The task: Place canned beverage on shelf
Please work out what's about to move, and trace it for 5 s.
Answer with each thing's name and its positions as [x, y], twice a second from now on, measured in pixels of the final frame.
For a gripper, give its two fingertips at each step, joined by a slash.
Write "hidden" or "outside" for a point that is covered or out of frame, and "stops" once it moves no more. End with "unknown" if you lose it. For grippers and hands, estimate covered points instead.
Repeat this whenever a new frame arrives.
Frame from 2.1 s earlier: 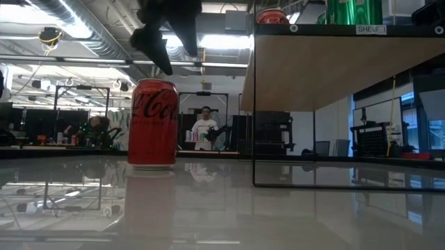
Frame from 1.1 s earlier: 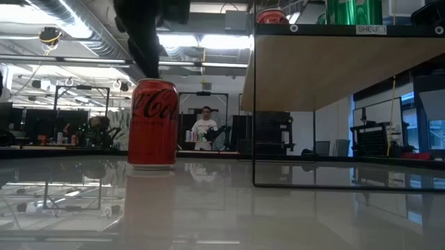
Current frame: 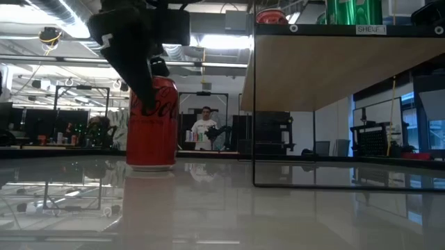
red Coca-Cola can: [152, 124] [159, 124] [170, 56] [206, 38] [241, 20] [277, 3] [283, 3] [288, 3] [293, 3] stops
robot's left gripper: [161, 115]/[150, 108] [162, 115]/[164, 108] [172, 62]/[174, 42] outside outside [267, 15]/outside [269, 24]/outside [275, 21]/outside [273, 17]/outside outside [230, 26]/[243, 17]

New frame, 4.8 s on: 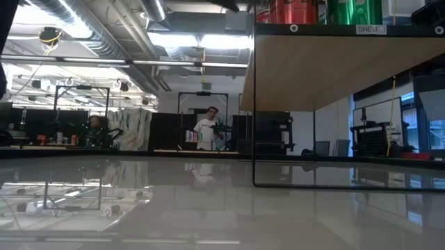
robot's left gripper: [240, 9]/outside [219, 56]/[230, 52] [218, 77]/[229, 75] [219, 77]/[230, 76] [218, 77]/[230, 76] [223, 76]/[228, 74] [235, 69]/[235, 69] [241, 57]/[241, 57] [212, 9]/[212, 9] [146, 24]/[146, 24] [116, 43]/[116, 43]

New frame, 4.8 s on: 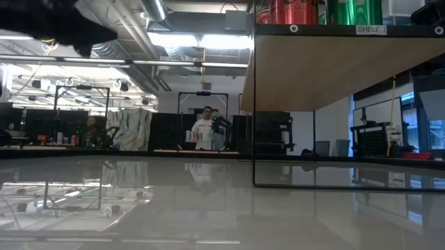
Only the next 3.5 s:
robot's left gripper: [121, 35]/[121, 35] [118, 51]/[118, 51] [120, 64]/[120, 64] stops

